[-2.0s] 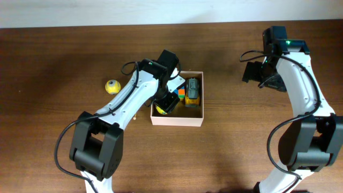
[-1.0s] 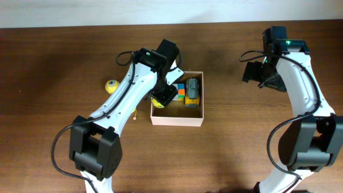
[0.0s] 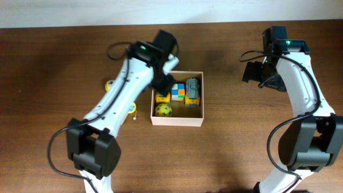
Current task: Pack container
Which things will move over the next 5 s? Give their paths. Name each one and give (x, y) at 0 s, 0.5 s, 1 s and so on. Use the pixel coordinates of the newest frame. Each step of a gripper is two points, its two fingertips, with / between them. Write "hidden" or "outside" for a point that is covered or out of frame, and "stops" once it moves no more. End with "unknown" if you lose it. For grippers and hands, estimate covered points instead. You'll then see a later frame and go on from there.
yellow ball with grey markings: (113, 87) (113, 87) (113, 87) (113, 87) (114, 86) (115, 86) (119, 83) (130, 78) (141, 72) (160, 84) (179, 96)
robot's left gripper: (149, 84)/(167, 93) (114, 72)/(135, 71) (109, 86)/(129, 84) (109, 99)/(128, 96) (113, 100)/(126, 98) (114, 98)/(125, 97) (113, 96)/(123, 95) (115, 85)/(125, 84) (139, 78)/(150, 81) (164, 84)/(173, 89) (175, 97)/(184, 103)

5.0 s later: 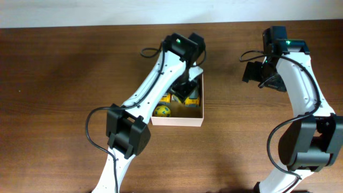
yellow ball with grey markings: (179, 96) (180, 109) (181, 114) stops
robot's left gripper: (175, 97)/(184, 103) (175, 110)/(184, 116) (176, 110)/(190, 120) (172, 87)/(187, 96) (126, 78)/(143, 80) (115, 102)/(134, 105) (118, 112)/(136, 116) (119, 117)/(136, 122) (118, 114)/(134, 118) (118, 121)/(134, 125) (123, 117)/(132, 119)

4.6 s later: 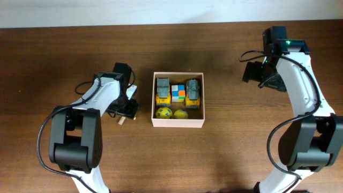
yellow rattle drum with wooden handle: (128, 112) (126, 109) (126, 108) (125, 109) (128, 106) (137, 89) (167, 90) (187, 94) (192, 100) (191, 108) (193, 115)
robot's left gripper: (118, 120)/(134, 124) (123, 117)/(131, 119) (125, 119)/(129, 120) (126, 119)/(128, 119) (126, 117)/(128, 117) (133, 94)/(135, 95) (169, 93)/(171, 95) (185, 98)/(187, 99) (189, 103)/(191, 104) (187, 107)/(192, 111) (186, 103)/(196, 112)

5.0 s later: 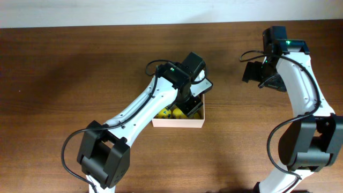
robot's left gripper: (186, 103)/(196, 112) (131, 77)/(154, 85) (101, 73)/(127, 77) (101, 73)/(127, 77) (94, 51)/(123, 53) (77, 95)/(107, 94) (88, 118)/(117, 118) (91, 123)/(119, 124) stops
robot's right gripper: (248, 81)/(274, 88) (248, 81)/(274, 88) (248, 81)/(274, 88) (248, 81)/(274, 88) (248, 81)/(274, 88) (248, 81)/(274, 88) (248, 81)/(274, 88) (248, 81)/(274, 88) (248, 81)/(274, 88) (246, 80)/(272, 86) (244, 57)/(278, 61)

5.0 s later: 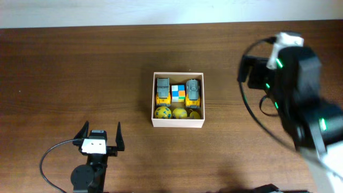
robot's right gripper: (244, 57)/(278, 61) (254, 91)/(284, 94) (246, 113)/(273, 114) (241, 117)/(268, 117) (239, 119)/(268, 116) stops

